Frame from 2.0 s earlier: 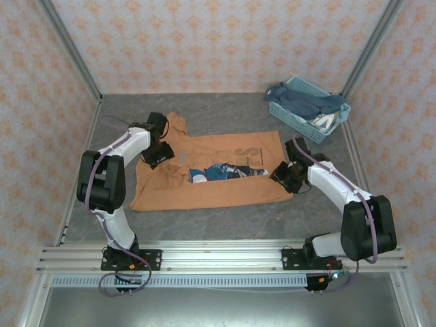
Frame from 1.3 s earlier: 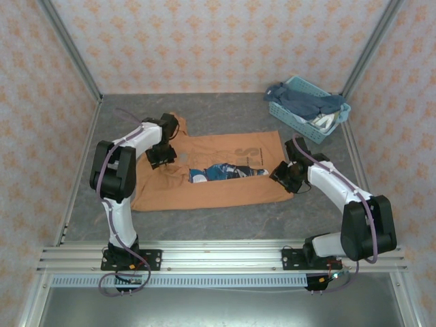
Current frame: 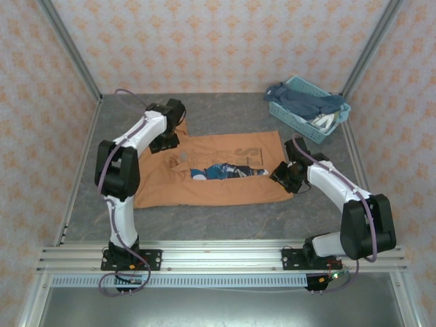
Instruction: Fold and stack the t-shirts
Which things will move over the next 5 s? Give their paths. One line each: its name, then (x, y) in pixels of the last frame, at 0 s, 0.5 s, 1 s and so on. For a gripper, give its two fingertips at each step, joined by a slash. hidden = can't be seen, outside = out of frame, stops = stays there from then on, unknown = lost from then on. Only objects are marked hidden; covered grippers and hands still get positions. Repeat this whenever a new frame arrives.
orange t-shirt: (206, 168) (206, 168) (206, 168) (206, 168) (206, 168) (206, 168) (206, 168) (206, 169) (206, 174) stops
robot's left gripper: (156, 151)/(166, 148) (179, 160)/(187, 159) (182, 162)/(188, 162) (187, 164)/(190, 164) (190, 163)/(190, 163) (191, 159)/(200, 160) (161, 161)/(172, 158) (134, 202)/(142, 194) (134, 214)/(137, 210) (130, 184)/(137, 176) (165, 159)/(173, 158)
robot's right gripper: (274, 180)/(281, 186) (274, 180)/(281, 186) (274, 180)/(281, 186) (274, 180)/(281, 186) (273, 180)/(281, 186) (273, 180)/(281, 186) (273, 180)/(281, 186) (279, 189)/(287, 195) (283, 195)/(291, 200) (284, 185)/(294, 192) (272, 179)/(282, 184)

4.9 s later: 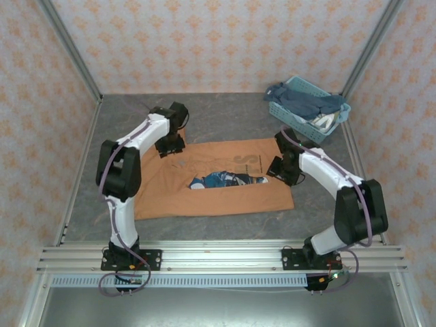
robot's left gripper: (165, 155)/(173, 153) (161, 159)/(169, 159) (162, 158)/(173, 158) (163, 162)/(171, 162) (162, 161)/(168, 162) (162, 157)/(165, 157) (158, 154)/(161, 154) (146, 143)/(153, 139) (156, 121)/(164, 115) (163, 121)/(172, 117) (164, 123)/(164, 122)
robot's right gripper: (272, 176)/(282, 181) (273, 187)/(283, 192) (274, 189)/(283, 194) (274, 190)/(283, 194) (274, 190)/(283, 194) (274, 190)/(284, 194) (275, 190)/(284, 194) (272, 159)/(281, 164) (269, 140)/(278, 145) stops

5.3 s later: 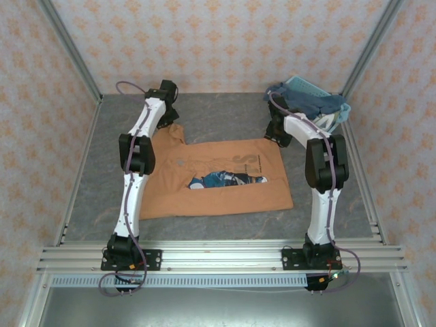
orange t-shirt: (206, 177) (206, 177) (206, 177) (206, 177) (208, 182) (211, 189) stops
robot's left gripper: (164, 125)/(165, 125) (167, 121)/(167, 121) (163, 120)/(163, 120) (156, 122)/(156, 122) (145, 145)/(146, 144) (139, 174)/(139, 174) (139, 196)/(140, 196) (140, 201)/(140, 201) (137, 206)/(138, 206) (131, 184)/(139, 178) (134, 200)/(141, 194)
robot's right gripper: (272, 138)/(282, 142) (271, 135)/(278, 138) (275, 136)/(275, 136) (278, 132)/(278, 132) (282, 137)/(282, 137) (285, 154)/(285, 155) (287, 168)/(287, 168) (287, 170)/(287, 170) (287, 175)/(291, 176) (284, 169)/(289, 171) (274, 171)/(279, 173)

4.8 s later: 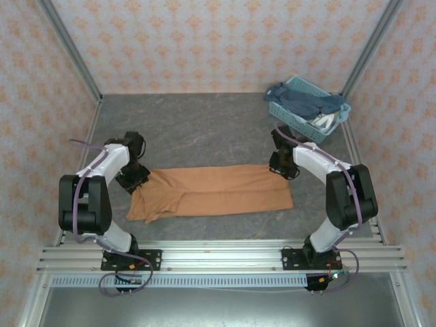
orange t-shirt: (209, 192) (209, 192) (209, 192) (209, 192) (211, 191) (221, 188) (225, 187) stops
robot's left gripper: (134, 191)/(140, 186) (139, 202)/(146, 197) (140, 215)/(148, 209) (145, 224)/(152, 218) (146, 220)/(152, 214) (160, 217)/(168, 209) (161, 220)/(170, 212) (169, 220)/(172, 218) (175, 211)/(175, 211) (184, 210)/(184, 209) (190, 211)/(190, 210)
robot's right gripper: (276, 171)/(281, 173) (273, 171)/(278, 173) (272, 172)/(277, 174) (272, 173)/(277, 176) (269, 175)/(274, 178) (285, 170)/(290, 173) stops

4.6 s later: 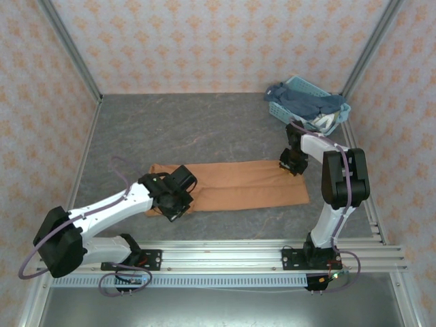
orange t-shirt: (225, 187) (225, 187) (225, 187) (225, 187) (225, 187) (225, 187) (225, 187) (225, 187) (225, 166) (226, 161) (227, 156)
robot's left gripper: (185, 210)/(185, 210) (195, 209)/(195, 209) (187, 207)/(188, 207) (162, 206)/(162, 206) (154, 203)/(154, 202) (144, 199)/(155, 197) (157, 190)/(162, 187) (167, 200)/(169, 198) (173, 145)/(175, 143) (204, 109)/(207, 103) (189, 91)/(197, 81)
robot's right gripper: (286, 170)/(290, 173) (286, 170)/(290, 173) (286, 171)/(290, 173) (286, 171)/(290, 173) (286, 171)/(290, 173) (285, 170)/(291, 173) (287, 164)/(293, 168) (286, 171)/(291, 173) (277, 188)/(282, 191) (244, 194)/(249, 201) (242, 181)/(249, 191)

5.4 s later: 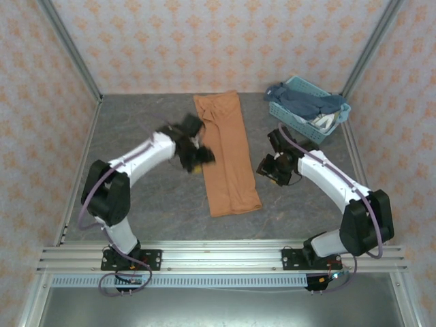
orange t-shirt: (227, 156) (227, 156) (227, 156) (227, 156) (227, 156) (226, 157) (221, 172) (220, 156) (219, 150) (219, 146) (219, 143)
robot's left gripper: (200, 167)/(211, 162) (205, 217)/(218, 214) (209, 216)/(215, 214) (213, 213)/(213, 212) (211, 214)/(211, 214) (210, 215)/(211, 214) (202, 234)/(202, 234) (204, 198)/(204, 198) (201, 160)/(201, 160) (201, 143)/(201, 143) (189, 141)/(200, 135)
robot's right gripper: (261, 174)/(272, 180) (262, 200)/(273, 203) (262, 201)/(272, 205) (257, 202)/(268, 206) (253, 204)/(261, 208) (256, 207)/(256, 207) (256, 222)/(256, 223) (247, 194)/(247, 194) (241, 155)/(241, 155) (237, 136)/(237, 136) (237, 130)/(248, 136)

